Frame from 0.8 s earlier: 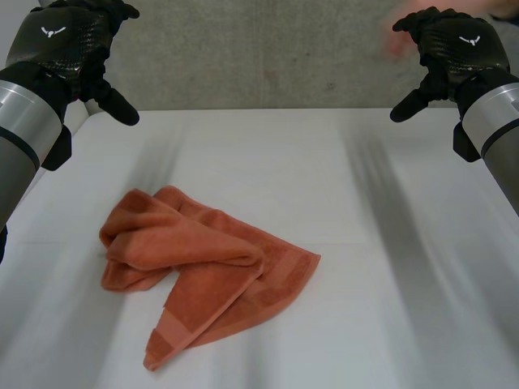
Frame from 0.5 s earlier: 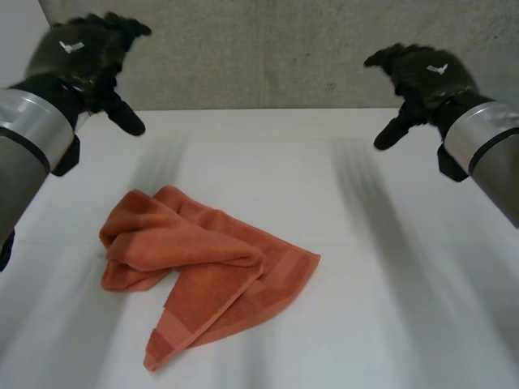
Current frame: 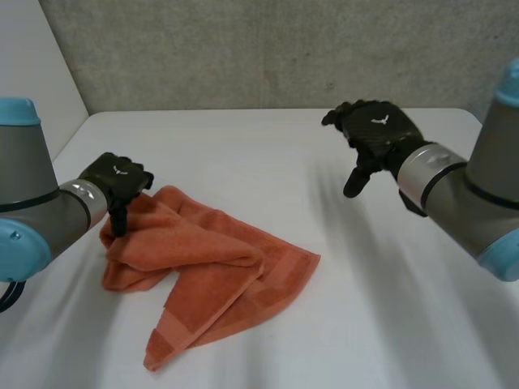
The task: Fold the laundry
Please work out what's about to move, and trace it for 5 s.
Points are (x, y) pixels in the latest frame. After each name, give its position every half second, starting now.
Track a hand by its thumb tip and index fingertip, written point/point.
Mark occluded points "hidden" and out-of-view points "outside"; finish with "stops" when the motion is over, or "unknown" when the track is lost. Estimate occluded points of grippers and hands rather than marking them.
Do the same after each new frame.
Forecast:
orange towel: (207, 266) (207, 266) (230, 161) (254, 123) (271, 231) (270, 231) (271, 231) (270, 229) (268, 225) (267, 223) (258, 192)
left robot hand: (118, 234)/(150, 182) (114, 238)/(144, 196) (125, 159)/(139, 125) (144, 147)/(152, 109) (174, 272)/(201, 204) (163, 245)/(203, 190) (171, 277)/(209, 241) (162, 260)/(190, 236) (150, 238)/(167, 218) (144, 232)/(158, 214) (126, 178)/(134, 161)
right robot hand: (349, 194)/(324, 123) (254, 274)/(238, 208) (281, 156)/(265, 112) (308, 122)/(291, 95) (331, 268)/(313, 248) (334, 273)/(316, 253) (334, 277)/(316, 257) (335, 271)/(317, 254) (365, 243)/(348, 195) (381, 246)/(369, 215) (426, 146)/(419, 130)

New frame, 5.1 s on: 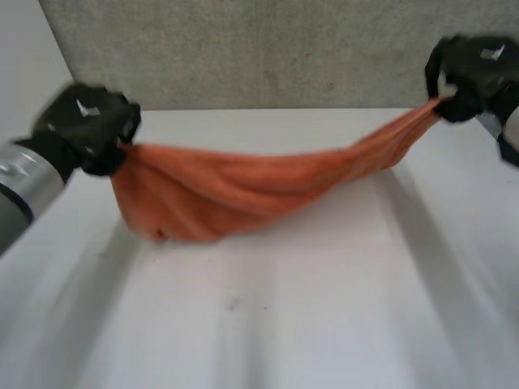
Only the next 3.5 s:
orange towel: (255, 182) (284, 211) (235, 24) (258, 186) (251, 210) stops
left robot hand: (121, 160)/(127, 144) (118, 194)/(125, 178) outside (122, 233)/(135, 204) (118, 273)/(151, 215) (121, 240)/(167, 198) (113, 248)/(152, 213) (105, 256)/(138, 227)
right robot hand: (440, 111)/(433, 96) (439, 183)/(424, 162) outside (395, 212)/(389, 200) (413, 209)/(408, 198) (413, 218)/(406, 206) (412, 220)/(406, 208) (412, 223)/(405, 211)

